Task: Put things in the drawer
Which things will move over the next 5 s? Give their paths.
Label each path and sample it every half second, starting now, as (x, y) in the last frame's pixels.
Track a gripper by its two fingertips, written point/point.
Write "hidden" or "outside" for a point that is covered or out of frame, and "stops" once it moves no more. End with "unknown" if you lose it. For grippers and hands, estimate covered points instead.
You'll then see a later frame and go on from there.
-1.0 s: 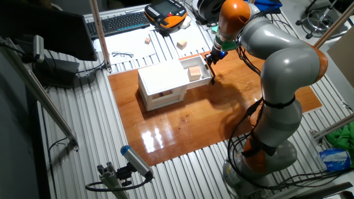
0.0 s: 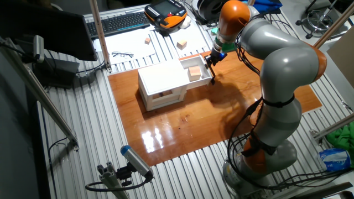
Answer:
white drawer with black handle: (190, 74) (190, 74) (190, 74) (189, 75) (188, 75) (186, 76) (183, 76) (181, 76) (179, 78) (176, 78) (173, 79)
large wooden cube: (194, 74) (194, 74) (194, 74) (193, 74) (192, 74) (190, 74) (188, 75) (186, 75) (184, 76) (181, 76) hidden
gripper: (208, 66)/(213, 65) (208, 66)/(212, 65) (209, 67)/(210, 66) (208, 67)/(209, 67) (207, 67)/(208, 67) (205, 68)/(206, 67) (202, 67)/(203, 67) (200, 67)/(201, 67) (198, 68)/(198, 67) (195, 68)/(195, 68) (192, 69)/(193, 68)

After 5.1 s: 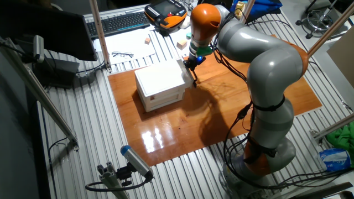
white drawer with black handle: (172, 79) (170, 80) (168, 81) (167, 82) (165, 82) stops
gripper: (191, 69)/(192, 69) (190, 70)/(191, 70) (188, 71)/(189, 71) (187, 72)/(188, 72) (185, 72)/(186, 72) (185, 73)/(186, 72) (184, 73)/(186, 72) (182, 73)/(187, 72) (184, 70)/(188, 69) (190, 63)/(191, 63) (197, 55)/(197, 55)

